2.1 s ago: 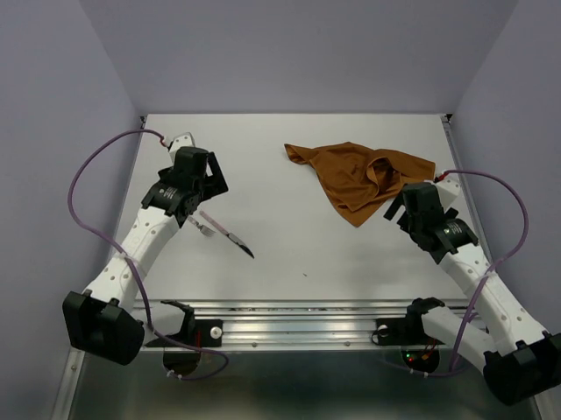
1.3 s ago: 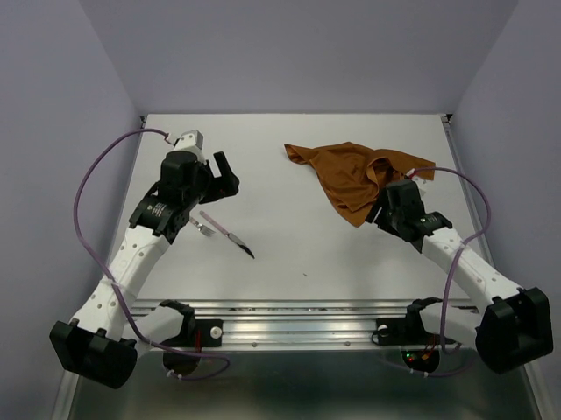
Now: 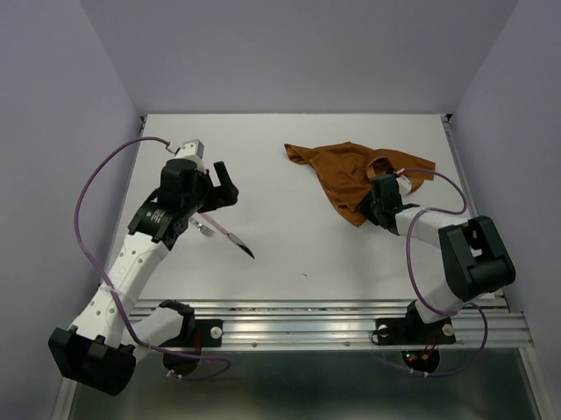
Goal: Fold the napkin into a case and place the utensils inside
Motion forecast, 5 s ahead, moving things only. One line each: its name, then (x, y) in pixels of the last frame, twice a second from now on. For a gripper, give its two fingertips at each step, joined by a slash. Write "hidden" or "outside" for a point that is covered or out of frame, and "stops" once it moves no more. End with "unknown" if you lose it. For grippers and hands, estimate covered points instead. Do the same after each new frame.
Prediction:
brown cloth napkin: (360, 176) (360, 176) (360, 176) (359, 186) (362, 197) (363, 200) stops
robot's left gripper: (208, 196)/(236, 190) (207, 198)/(235, 193) (211, 197)/(238, 191) (242, 191)/(266, 184) (268, 189)/(289, 182) (276, 186)/(295, 183) (285, 184)/(285, 184) (268, 166)/(270, 166) (270, 186)/(279, 185) (267, 187)/(288, 185) (285, 186)/(285, 186)
robot's right gripper: (360, 205)/(367, 211) (356, 200)/(362, 205) (360, 194)/(360, 194) (379, 222)/(379, 222) (393, 235)/(393, 235) stops

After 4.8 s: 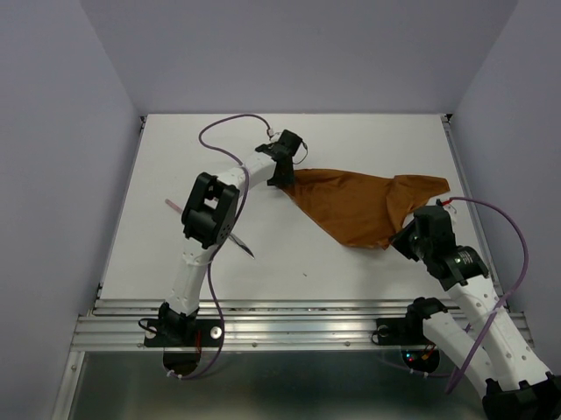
brown cloth napkin: (361, 202) (363, 201) (353, 206) (344, 211) (338, 213) stops
robot's left gripper: (277, 185)/(287, 184) (282, 186)/(282, 186) (272, 177)/(272, 177) (258, 228)/(259, 228) (245, 240)/(266, 236) (247, 224)/(265, 220) (244, 223)/(263, 218) (242, 220)/(263, 213) (247, 220)/(259, 217) (255, 219)/(255, 219) (243, 220)/(265, 213)
robot's right gripper: (392, 237)/(392, 237) (391, 237)/(391, 237) (387, 235)/(387, 235) (383, 243)/(383, 243) stops

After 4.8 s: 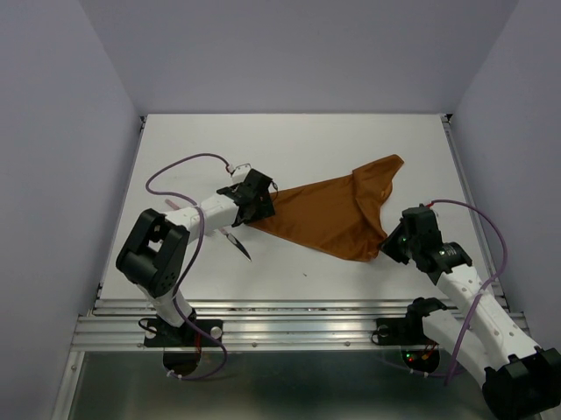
brown cloth napkin: (336, 213) (337, 213) (338, 213) (336, 213) (336, 213) (337, 213) (337, 214) (338, 215) (338, 216) (335, 204) (326, 172)
robot's left gripper: (243, 219)/(267, 212) (241, 221)/(261, 216) (253, 216)/(256, 216) (243, 219)/(264, 214) (245, 218)/(268, 218) (251, 216)/(265, 216) (260, 217)/(260, 217) (262, 216)/(262, 216) (263, 217)/(263, 217) (263, 218)/(263, 218) (258, 126)/(258, 126)
robot's right gripper: (379, 245)/(379, 245) (379, 245)/(379, 245) (379, 246)/(379, 246) (379, 246)/(379, 246) (380, 245)/(380, 245) (380, 245)/(380, 245) (380, 245)/(380, 245) (372, 248)/(386, 259) (375, 255)/(388, 265) (380, 260)/(380, 260) (413, 136)/(413, 136)

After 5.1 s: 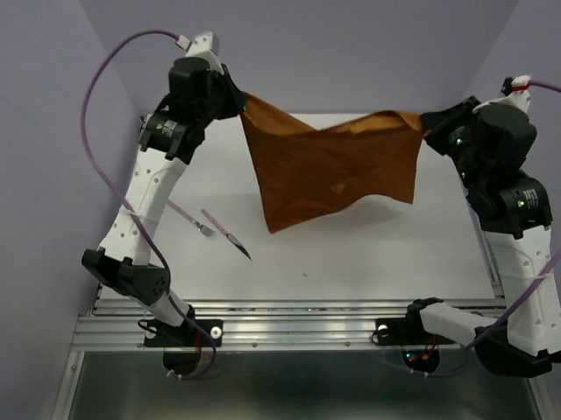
brown cloth napkin: (324, 165) (325, 176) (327, 186) (328, 192) (330, 197) (332, 202) (334, 210) (336, 217) (337, 220) stops
robot's left gripper: (244, 95)/(244, 95) (202, 64)/(202, 64) (195, 96)/(195, 96) (247, 143)/(247, 143) (262, 151)/(262, 151) (264, 152)/(264, 152) (269, 180)/(269, 180) (271, 216)/(271, 216) (270, 214)/(270, 214) (270, 224)/(270, 224) (267, 240)/(276, 238)
robot's right gripper: (428, 113)/(428, 113) (502, 76)/(502, 76) (518, 116)/(518, 116) (416, 140)/(416, 140) (403, 151)/(403, 151) (400, 154)/(400, 154) (405, 191)/(405, 191) (407, 210)/(407, 210) (413, 206)/(413, 206) (412, 213)/(412, 213) (409, 216)/(416, 223)

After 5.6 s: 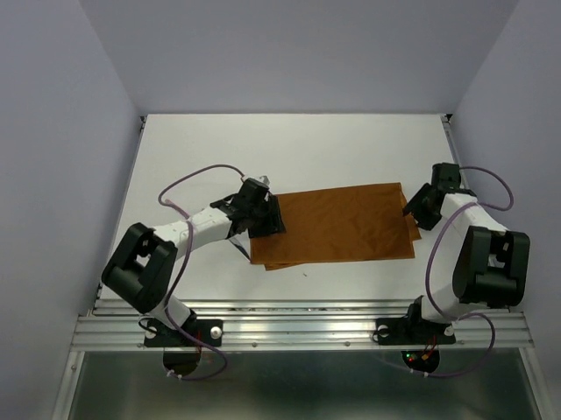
brown cloth napkin: (337, 226) (332, 222) (321, 218) stops
robot's left gripper: (270, 233)/(285, 230) (272, 224)/(286, 221) (252, 203)/(267, 200) (236, 199)/(252, 195) (234, 222)/(246, 219) (228, 226)/(239, 223) (238, 225)/(241, 224) (240, 224)/(240, 224) stops
robot's right gripper: (407, 215)/(417, 224) (398, 229)/(406, 237) (387, 230)/(396, 239) (393, 222)/(406, 234) (391, 226)/(403, 236) (390, 228)/(402, 238) (390, 228)/(402, 238) (387, 237)/(397, 246) (376, 257)/(386, 266) (384, 255)/(394, 264) (385, 259)/(385, 259)

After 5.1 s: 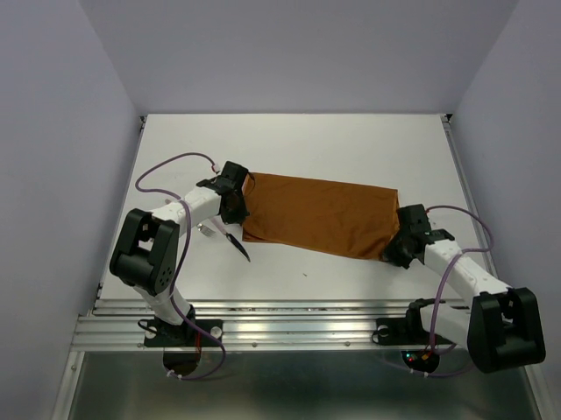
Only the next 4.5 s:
brown cloth napkin: (321, 216) (321, 216) (321, 216) (321, 215) (325, 203) (330, 191) (330, 197) (328, 204) (329, 209) (329, 211)
robot's left gripper: (241, 221)/(241, 221) (241, 221)/(241, 221) (241, 221)/(241, 221) (241, 221)/(241, 221) (253, 164)/(253, 164) (264, 131)/(264, 131) (267, 150)/(267, 150) (257, 189)/(257, 189) (262, 211)/(262, 211) (261, 210)/(261, 210)
robot's right gripper: (385, 259)/(385, 259) (380, 246)/(392, 256) (380, 256)/(385, 259) (384, 255)/(384, 255) (398, 186)/(398, 186) (408, 131)/(408, 131) (408, 157)/(408, 157) (405, 209)/(405, 209) (401, 229)/(401, 229) (405, 231)/(405, 231)

